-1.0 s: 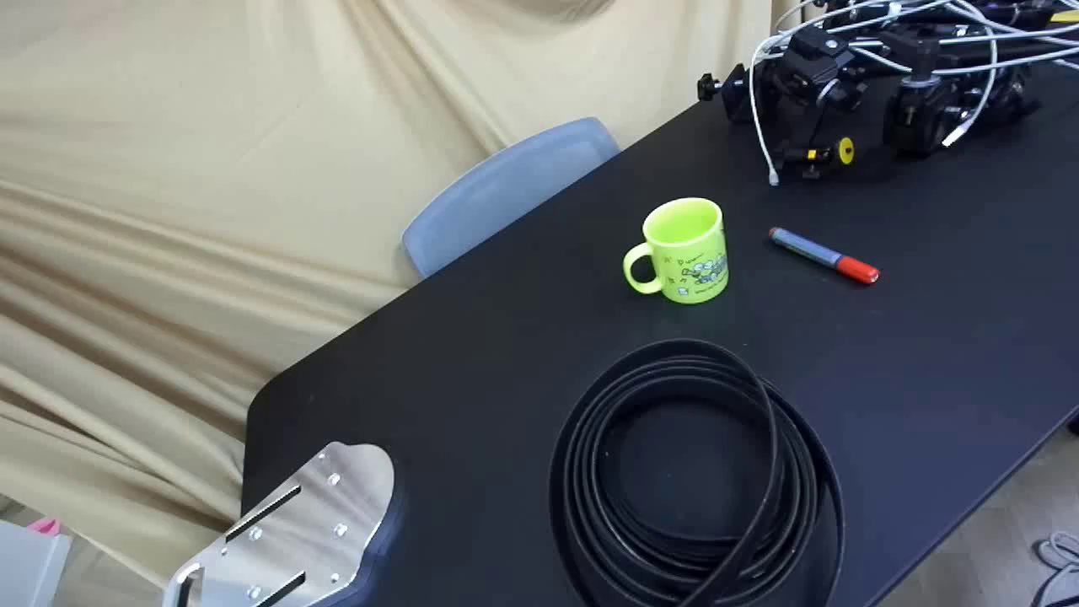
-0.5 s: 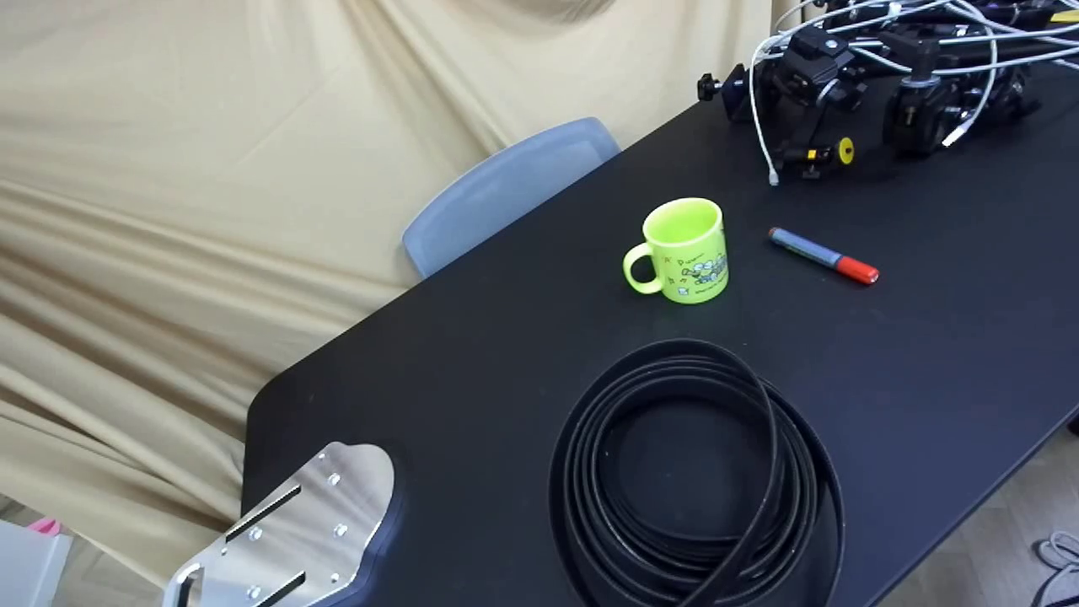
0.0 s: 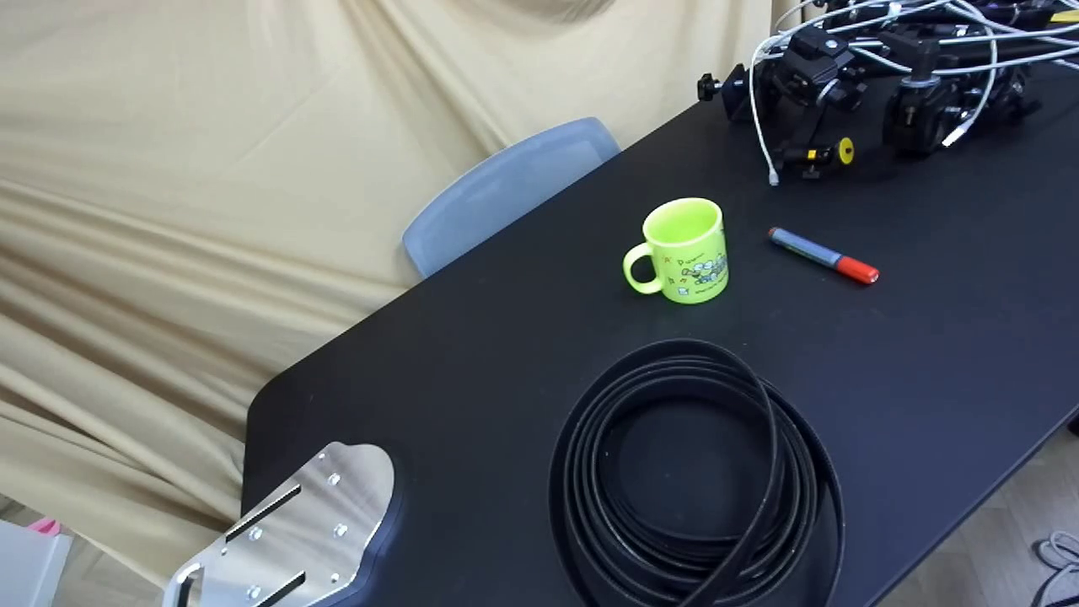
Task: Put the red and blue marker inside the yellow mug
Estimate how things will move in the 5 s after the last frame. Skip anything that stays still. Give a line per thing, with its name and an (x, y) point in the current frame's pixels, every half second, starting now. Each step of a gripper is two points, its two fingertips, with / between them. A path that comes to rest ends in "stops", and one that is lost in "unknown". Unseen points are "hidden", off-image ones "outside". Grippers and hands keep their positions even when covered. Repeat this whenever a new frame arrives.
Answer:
gripper: outside outside outside outside/(1033, 63) (992, 4)/(934, 68) (925, 111)/(868, 168) (911, 191)/(858, 243) (890, 229)/(838, 278) (875, 245)/(836, 279) (859, 258)/(847, 268) (865, 247)/(853, 256)

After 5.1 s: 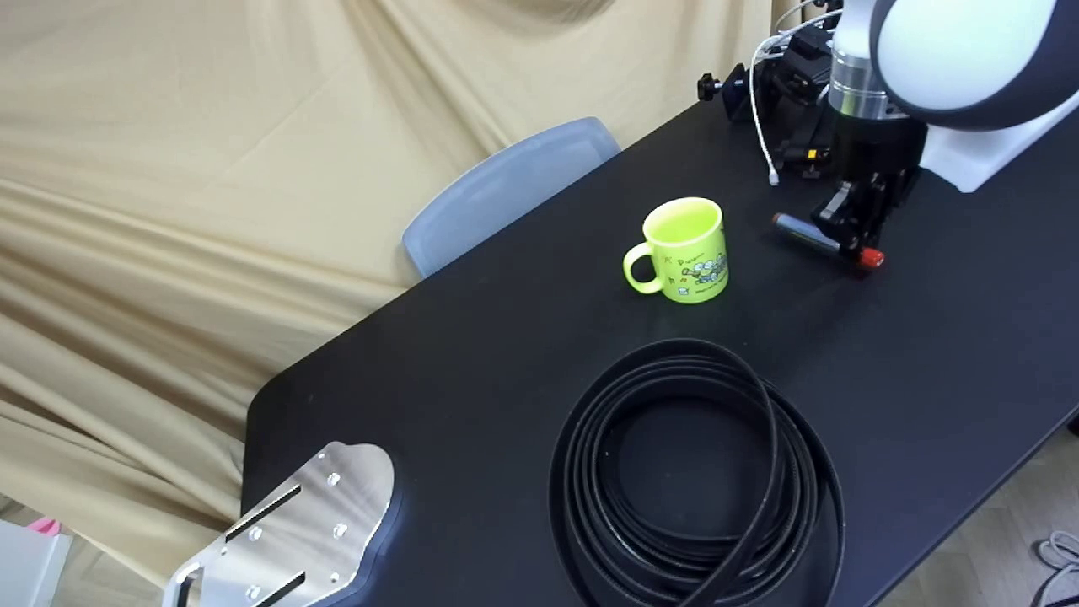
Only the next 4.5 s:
red and blue marker: (830, 239) (833, 200) (815, 162) (795, 124) (791, 134) (788, 148) (786, 162) (758, 181) (730, 200) (708, 216)
gripper: (864, 243)/(852, 252) (872, 199)/(860, 210) (862, 129)/(853, 142) (837, 101)/(831, 112) (821, 117)/(810, 128) (811, 136)/(799, 146) (822, 141)/(810, 151) (807, 142)/(796, 153) (771, 164)/(762, 174) (760, 168)/(739, 192)

